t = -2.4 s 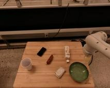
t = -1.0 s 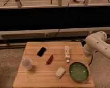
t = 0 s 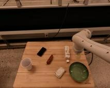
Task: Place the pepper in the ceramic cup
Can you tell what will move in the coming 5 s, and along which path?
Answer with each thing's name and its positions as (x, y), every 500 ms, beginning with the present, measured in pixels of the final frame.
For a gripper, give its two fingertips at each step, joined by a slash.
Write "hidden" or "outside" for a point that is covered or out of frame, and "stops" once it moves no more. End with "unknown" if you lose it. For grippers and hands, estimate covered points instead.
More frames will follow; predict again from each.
robot's right gripper: (77, 62)/(73, 50) (72, 61)/(67, 50) (68, 61)/(62, 51) (64, 61)/(57, 52) (62, 61)/(54, 53) (59, 62)/(51, 54) (57, 62)/(49, 55) (56, 62)/(47, 56) (55, 63)/(46, 57) (55, 63)/(46, 58) (55, 64)/(46, 58)

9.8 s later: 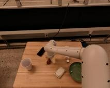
dark red pepper: (50, 60) (50, 60) (50, 60) (50, 60) (49, 59) (48, 57) (47, 56) (45, 56) (43, 57) (41, 58) (39, 58)
robot's right gripper: (53, 64)/(45, 57) (53, 64)/(46, 57) (53, 64)/(46, 58) (51, 62)/(48, 59) (50, 61)/(48, 60) (49, 59)/(48, 58) (48, 58)/(48, 57) (47, 58)/(46, 57) (45, 58)/(44, 57) (43, 58)/(43, 57) (41, 59)/(41, 58)

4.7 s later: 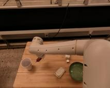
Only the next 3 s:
dark red pepper: (40, 58) (38, 59) (37, 60) (36, 60) (35, 60) (34, 60) (33, 60)
robot's right gripper: (42, 58)/(42, 58) (40, 59)/(39, 59) (38, 60)/(38, 60) (37, 61)/(36, 60) (36, 61)/(35, 60) (35, 61)/(35, 60) (35, 61)/(34, 60)

